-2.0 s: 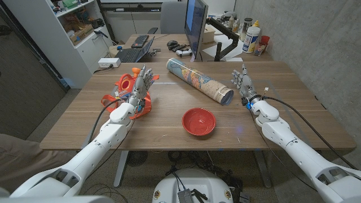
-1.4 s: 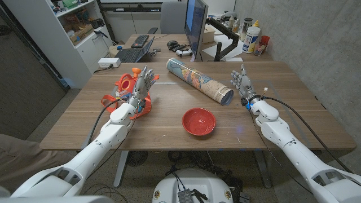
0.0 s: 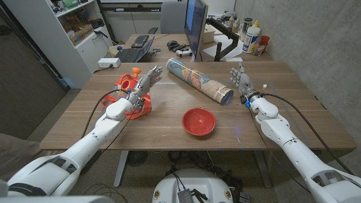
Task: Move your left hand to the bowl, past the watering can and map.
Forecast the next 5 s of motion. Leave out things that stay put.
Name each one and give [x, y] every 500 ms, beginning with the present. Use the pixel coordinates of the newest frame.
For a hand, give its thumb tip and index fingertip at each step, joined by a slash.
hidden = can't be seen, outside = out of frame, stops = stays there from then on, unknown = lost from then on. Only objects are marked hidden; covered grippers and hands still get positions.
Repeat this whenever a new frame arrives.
left robot hand: [156, 66]/[161, 67] [161, 68]/[166, 68] [165, 72]/[169, 69] [169, 75]/[173, 71] [173, 78]/[177, 72] [177, 81]/[181, 74] [180, 84]/[183, 75] [183, 90]/[189, 80] [184, 95]/[192, 84] [184, 100]/[193, 88] [183, 105]/[193, 93]

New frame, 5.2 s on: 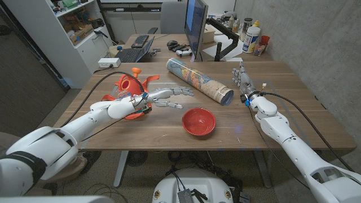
left robot hand: [183, 107]/[193, 95] [182, 112]/[194, 98] [181, 116]/[195, 102] [181, 120]/[196, 105] [179, 122]/[196, 108] [177, 124]/[195, 110] [175, 125]/[195, 112] [175, 127]/[194, 114] [174, 129]/[194, 117] stops

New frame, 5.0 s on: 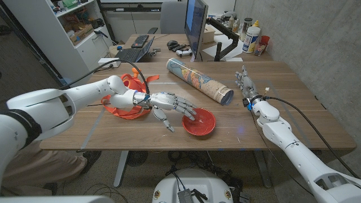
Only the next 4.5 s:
left robot hand: [174, 131]/[194, 120] [174, 132]/[195, 121] [173, 132]/[194, 121] [172, 132]/[192, 122] [171, 133]/[190, 124] [170, 134]/[188, 125] stops

